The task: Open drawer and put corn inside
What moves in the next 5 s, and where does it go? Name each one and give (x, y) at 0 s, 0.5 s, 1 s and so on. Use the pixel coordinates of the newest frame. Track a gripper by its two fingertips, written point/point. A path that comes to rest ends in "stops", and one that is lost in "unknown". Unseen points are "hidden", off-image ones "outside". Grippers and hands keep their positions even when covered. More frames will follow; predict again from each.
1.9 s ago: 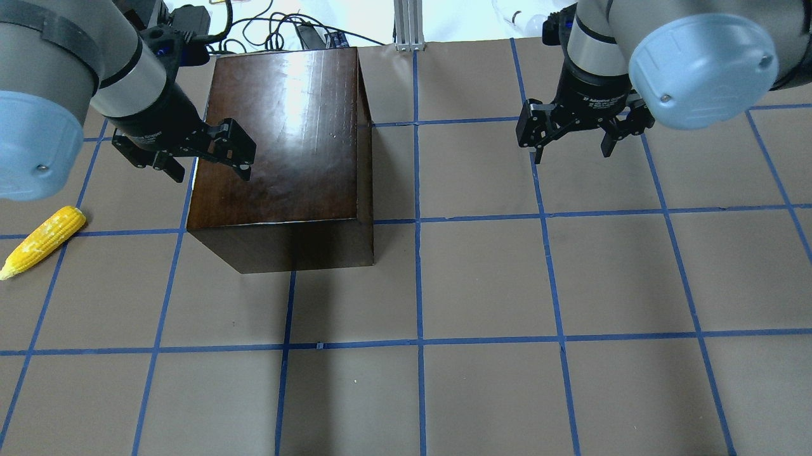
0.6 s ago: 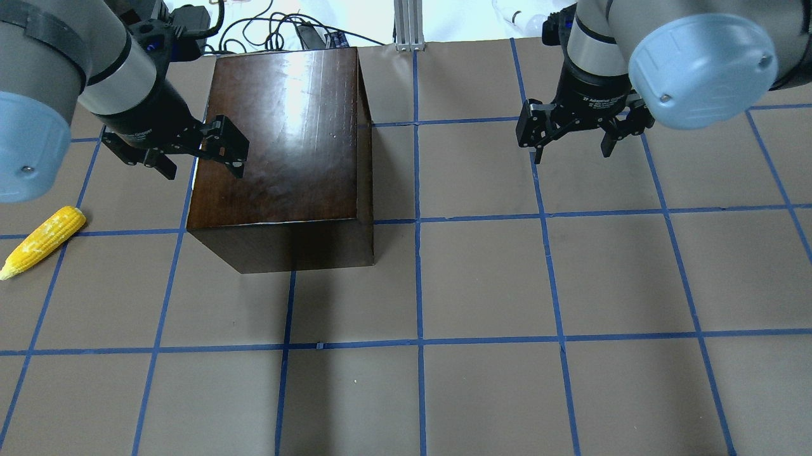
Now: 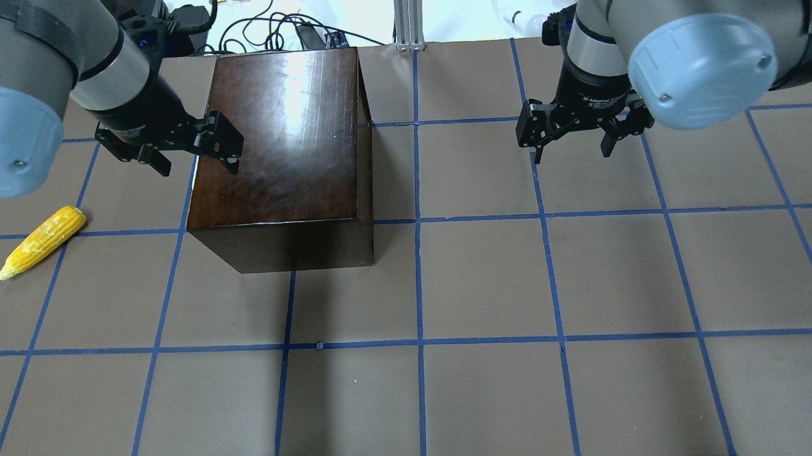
robot's left gripper: (172, 170)/(234, 168) (119, 147)/(182, 140) (79, 143)/(133, 135) (84, 155)/(129, 148) (116, 160)/(153, 153) (144, 160)/(177, 152) (167, 159)/(198, 152) (178, 161)/(208, 153) (184, 165)/(212, 157) stops

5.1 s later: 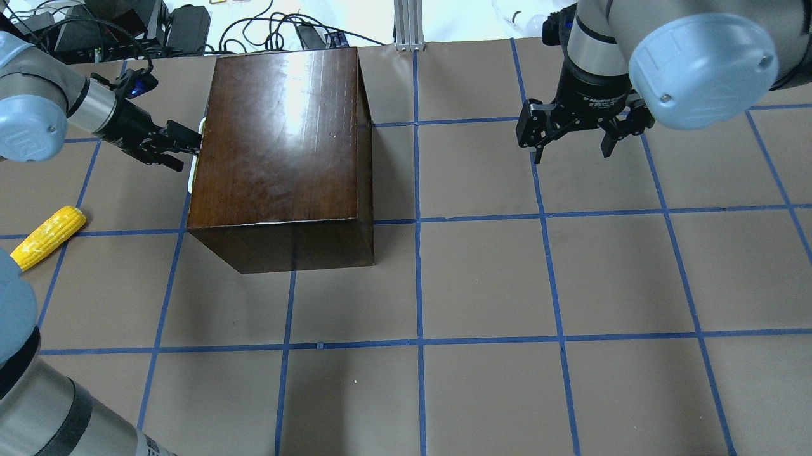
wooden drawer with white handle: (250, 162) (247, 162) (244, 162) (241, 162) (238, 162) (233, 163) (228, 163) (216, 163) (205, 164) (194, 165) (187, 165)
robot's left gripper: (184, 167)/(213, 159) (179, 168)/(208, 160) (175, 168)/(204, 161) (170, 170)/(200, 163) (168, 168)/(197, 161) (159, 170)/(187, 166) (152, 165)/(180, 160) (141, 163)/(169, 160) (131, 161)/(158, 161) (116, 160)/(143, 160) (100, 160)/(126, 163)

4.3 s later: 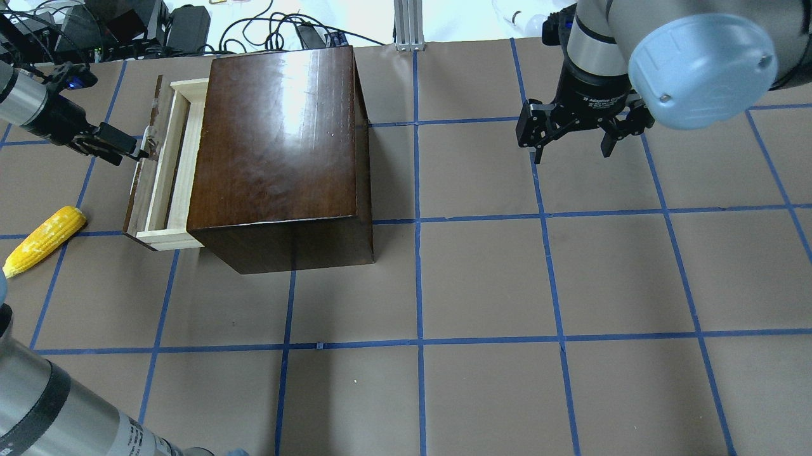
yellow corn cob: (44, 241) (44, 241) (44, 241) (44, 241) (44, 241) (44, 241) (44, 241) (44, 241) (44, 242) (21, 208) (31, 167)
wooden drawer with white handle: (197, 165) (190, 165) (182, 166) (175, 166) stops
robot's left gripper: (122, 161)/(149, 161) (105, 161)/(132, 162) (93, 160)/(120, 162) (42, 165)/(73, 169) (7, 188)/(32, 201) (21, 210)/(42, 228) (33, 228)/(55, 247) (37, 234)/(59, 254) (41, 238)/(52, 248) (14, 210)/(26, 219) (1, 155)/(14, 160)

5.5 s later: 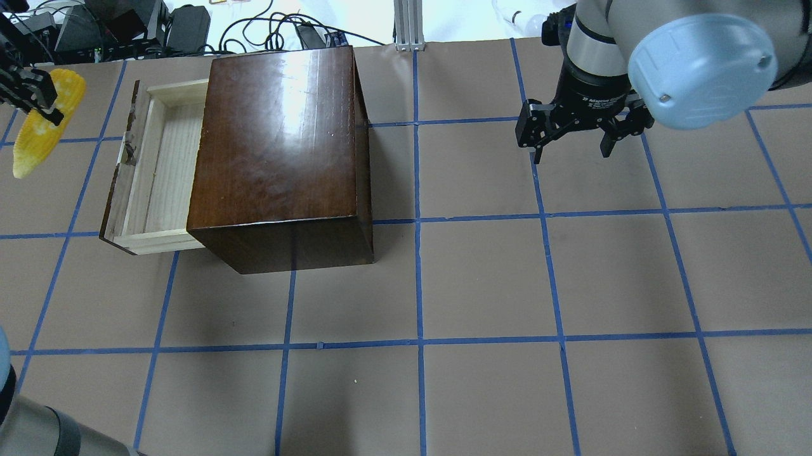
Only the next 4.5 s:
yellow corn cob: (47, 122) (116, 133) (144, 143) (163, 151) (166, 157) stops
robot's left gripper: (43, 119)/(57, 121) (111, 128)/(125, 128) (149, 149)/(162, 148) (160, 151)/(170, 150) (153, 146)/(180, 143) (141, 128)/(185, 121) (130, 113)/(181, 106) (197, 122)/(255, 119) (246, 139)/(304, 143) (229, 140)/(287, 143)

